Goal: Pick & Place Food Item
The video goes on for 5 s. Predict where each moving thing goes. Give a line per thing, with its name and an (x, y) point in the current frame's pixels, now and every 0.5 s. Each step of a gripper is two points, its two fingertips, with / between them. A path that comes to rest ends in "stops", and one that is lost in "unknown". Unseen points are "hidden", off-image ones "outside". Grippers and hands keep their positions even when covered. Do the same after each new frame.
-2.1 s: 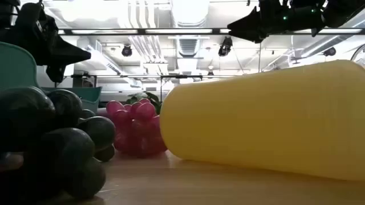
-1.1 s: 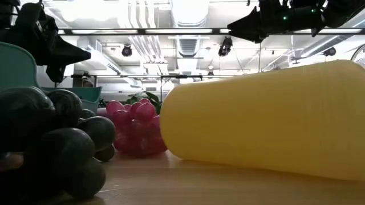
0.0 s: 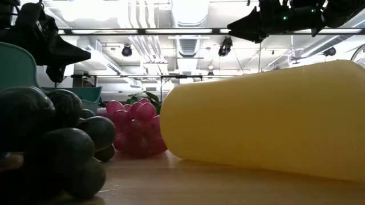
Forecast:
robot's left gripper: (92, 51)/(92, 50) (92, 51)/(92, 50) (92, 51)/(92, 50) (92, 51)/(92, 50) (91, 47)/(91, 47) (95, 12)/(95, 11) outside outside outside (48, 31)/outside (35, 74)/outside

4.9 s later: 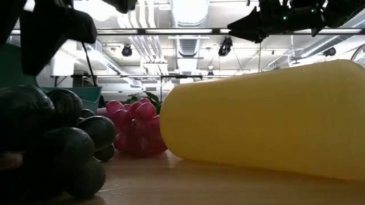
robot's left gripper: (38, 68)/(1, 44) (32, 82)/outside (23, 109)/outside (21, 116)/outside (3, 130)/outside outside outside outside outside outside outside

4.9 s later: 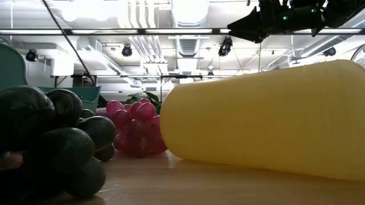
clear bottle with black cap: hidden hidden (51, 18) (44, 31) (53, 58) (62, 74) (62, 82) (60, 87) stops
robot's left gripper: outside outside outside outside (78, 7)/(79, 4) (78, 21)/(79, 18) (78, 26)/(80, 23) (77, 35)/(79, 33) (75, 38)/(79, 32) (76, 33)/(80, 25) outside

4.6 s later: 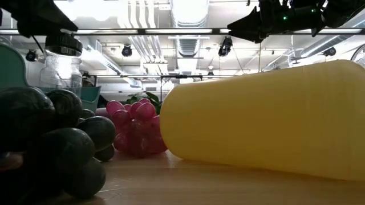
robot's left gripper: (76, 29)/(81, 21) outside outside outside (132, 25)/(132, 17) (137, 56)/(134, 50) (143, 85)/(139, 80) (144, 101)/(139, 97) (142, 111)/(137, 109) (140, 117)/(135, 116) (137, 122)/(132, 121)

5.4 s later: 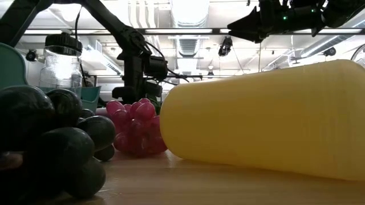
blue bottle: hidden hidden hidden hidden hidden hidden hidden hidden hidden (92, 75) (85, 43)
robot's left gripper: (137, 122)/(132, 121) (134, 125)/(129, 125) (132, 127)/(127, 127) (131, 127)/(128, 127) (130, 127)/(128, 127) (129, 127)/(128, 127) (130, 126)/(130, 126) (134, 114)/(133, 114) (137, 89)/(136, 89) (131, 54)/(131, 54) (118, 14)/(118, 13)

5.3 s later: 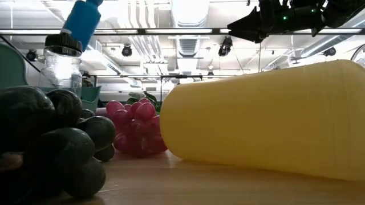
blue bottle: (82, 24) (53, 13) (24, 1) (15, 4) (14, 6) (15, 9) (19, 12) (21, 13) (18, 13) (28, 24) (44, 39)
robot's left gripper: outside outside outside outside outside outside outside outside outside outside (76, 7)/(76, 6)

